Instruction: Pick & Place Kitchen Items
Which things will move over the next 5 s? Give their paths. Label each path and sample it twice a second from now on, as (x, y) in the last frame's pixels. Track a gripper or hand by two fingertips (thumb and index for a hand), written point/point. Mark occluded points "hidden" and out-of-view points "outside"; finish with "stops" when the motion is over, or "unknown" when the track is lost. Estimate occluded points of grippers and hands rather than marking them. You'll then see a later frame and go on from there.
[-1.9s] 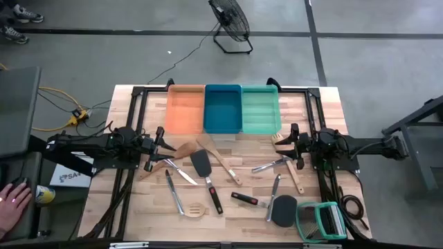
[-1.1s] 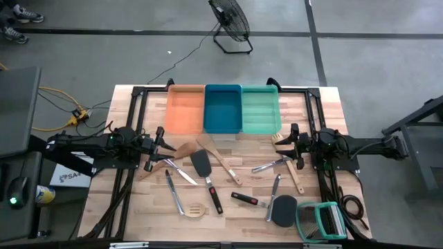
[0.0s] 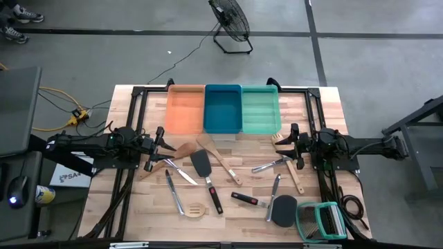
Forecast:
robot's right gripper: (276, 151)/(275, 145) (276, 151)/(275, 145) (276, 151)/(275, 145) (276, 151)/(275, 145) (275, 149)/(275, 142) (275, 148)/(275, 144) (274, 153)/(274, 149) (275, 166)/(275, 164) (272, 170)/(272, 166) (276, 167)/(273, 161) (277, 164)/(274, 157)

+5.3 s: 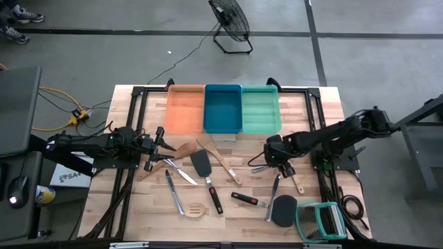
steel table knife: (271, 165) (271, 165) (271, 165) (271, 165) (272, 165) (272, 165) (267, 162) (252, 157) (247, 150) (243, 142) (242, 133)
robot's right gripper: (275, 167)/(271, 157) (274, 166)/(270, 157) (274, 167)/(271, 159) (274, 166)/(272, 162) (273, 165)/(273, 163) (273, 165)/(273, 164) (267, 165)/(267, 164) (248, 159)/(248, 157) (239, 152)/(238, 151) (240, 150)/(239, 149) (239, 133)/(238, 131)

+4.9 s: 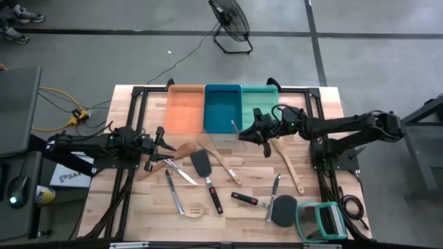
steel table knife: (239, 136) (250, 119) (260, 101) (264, 102) (261, 103) (260, 107) (259, 109) stops
hand on the right: outside outside outside (276, 244)/(285, 248) (260, 232)/(278, 236) (255, 226)/(272, 228) (253, 225)/(271, 226) (251, 225)/(272, 225) (252, 226)/(273, 226) (256, 230)/(278, 230) outside
robot's right gripper: (238, 137)/(238, 135) (242, 112)/(243, 111) (257, 98)/(258, 97) (261, 102)/(262, 101) (258, 104)/(260, 103) (258, 108)/(259, 108) (257, 111)/(258, 110) (257, 112)/(258, 111) (255, 111)/(258, 109) (251, 105)/(254, 104) (253, 125)/(253, 122)

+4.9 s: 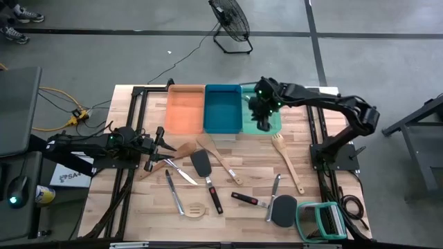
robot's right gripper: (252, 120)/(252, 117) (260, 144)/(258, 141) (272, 170)/(265, 167) (282, 189)/(274, 187) (280, 196)/(272, 194) (276, 197)/(269, 194) (276, 199)/(269, 196) (274, 200)/(267, 197) stops

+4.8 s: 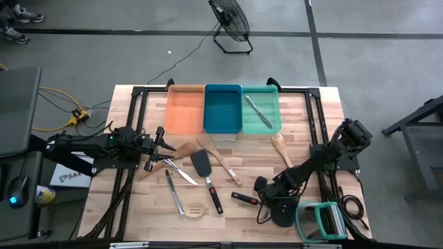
steel table knife: (272, 197) (267, 190) (262, 181) (256, 164) (254, 142) (256, 116) (261, 104) (262, 102) (263, 107) (264, 110) (264, 111)
hand on the right: outside outside outside outside outside outside outside (271, 231)/(289, 230) (265, 227)/(283, 225) (262, 225)/(280, 224) (261, 224)/(279, 224)
robot's right gripper: (273, 200)/(271, 199) (270, 198)/(269, 198) (259, 182)/(259, 180) (255, 165)/(254, 164) (252, 143)/(252, 142) (256, 116)/(257, 115) (258, 103)/(259, 102) (260, 101)/(261, 100) (261, 106)/(262, 105) (262, 109)/(263, 109) (262, 112)/(263, 111)

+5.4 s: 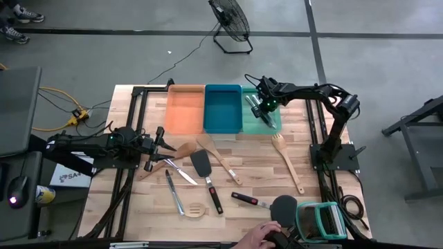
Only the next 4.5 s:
robot's right gripper: (262, 112)/(263, 111) (261, 112)/(265, 110) (258, 109)/(262, 107) (260, 118)/(263, 115) (270, 139)/(273, 136) (282, 149)/(287, 146) (284, 157)/(291, 153) stops

